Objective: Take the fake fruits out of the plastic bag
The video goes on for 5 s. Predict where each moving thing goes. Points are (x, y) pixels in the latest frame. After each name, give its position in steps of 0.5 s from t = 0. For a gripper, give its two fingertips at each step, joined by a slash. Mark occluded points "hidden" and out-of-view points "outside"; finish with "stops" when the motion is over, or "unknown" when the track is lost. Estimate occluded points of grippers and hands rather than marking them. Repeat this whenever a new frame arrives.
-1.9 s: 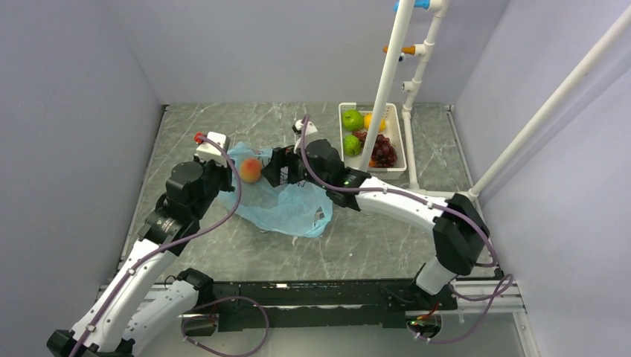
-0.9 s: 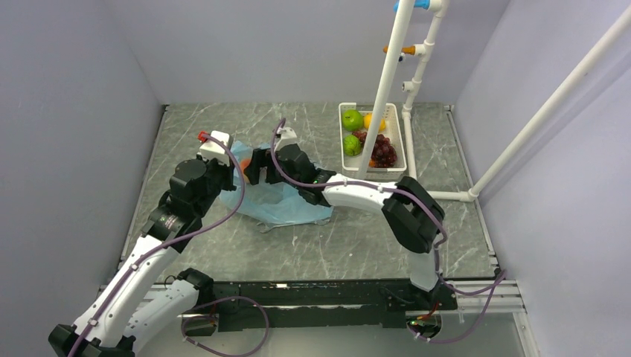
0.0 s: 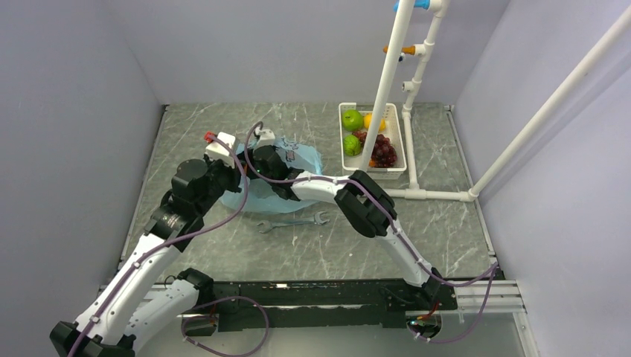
orange-red fake peach: (246, 170) hidden hidden hidden hidden (236, 169) (247, 171) (264, 176) hidden hidden hidden
light blue plastic bag: (270, 177) (267, 175) (262, 172) (265, 172) (272, 171) (275, 175) (280, 186) (286, 186) (283, 185) (286, 186) (290, 188)
robot's right gripper: (230, 166)/(254, 163) (222, 167)/(245, 161) (222, 177)/(243, 168) (244, 179)/(248, 177) (264, 173)/(265, 172) (266, 191)/(274, 185) (290, 213)/(300, 207) (255, 182)/(280, 170) (252, 175)/(278, 165) (267, 177)/(292, 167) (276, 180)/(297, 170)

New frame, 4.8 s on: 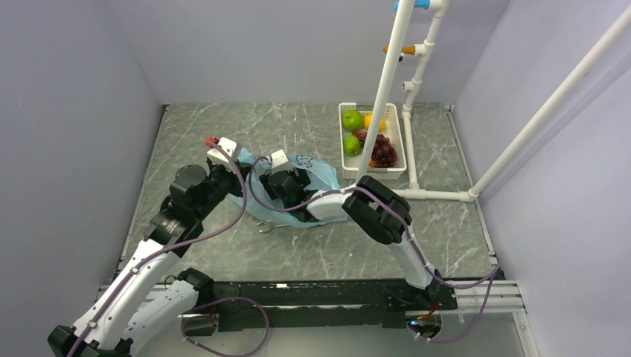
orange-red fake peach: hidden hidden (289, 168) (343, 154) (401, 153) (403, 151) (396, 142) (390, 142) (390, 117) (376, 118) (373, 120)
light blue plastic bag: (289, 188) (294, 188) (295, 185) (295, 184) (292, 186) (286, 189) (280, 193) (257, 182) (208, 182) (190, 173) (197, 174)
robot's left gripper: (251, 165)/(251, 165) (252, 165)/(252, 165) (246, 164)/(246, 164) (241, 164)/(241, 164) (240, 164)/(240, 164) (236, 164)/(236, 164) (243, 167)/(243, 167) (195, 150)/(195, 150) (139, 150)/(139, 150) (151, 147)/(151, 147) (177, 139)/(189, 134)
robot's right gripper: (275, 182)/(298, 172) (280, 179)/(298, 170) (279, 177)/(298, 166) (325, 160)/(347, 153) (396, 151)/(416, 160) (389, 143)/(407, 153) (386, 133)/(405, 141) (378, 136)/(396, 143) (374, 114)/(392, 120) (367, 115)/(384, 121) (368, 116)/(385, 122)

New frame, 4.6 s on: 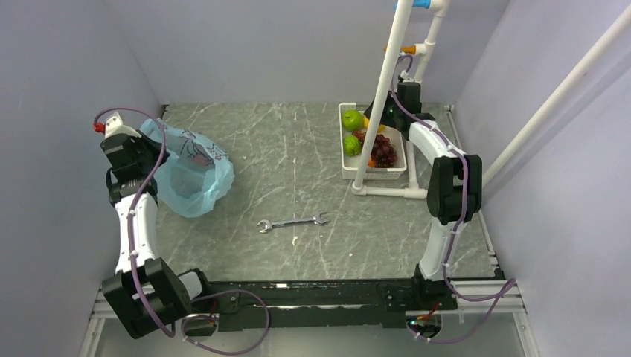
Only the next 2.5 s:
light blue plastic bag: (188, 172) (200, 175) (212, 178) (219, 180) (214, 182) (210, 184)
robot's left gripper: (163, 145)/(163, 145) (174, 138)/(200, 130) (175, 141)/(207, 141) (157, 146)/(192, 142) (133, 165)/(168, 150) (136, 147)/(174, 140)
robot's right gripper: (367, 114)/(384, 120) (368, 116)/(384, 122) (365, 117)/(387, 125) (367, 113)/(391, 121) (371, 125)/(395, 133) (395, 135)/(425, 143)

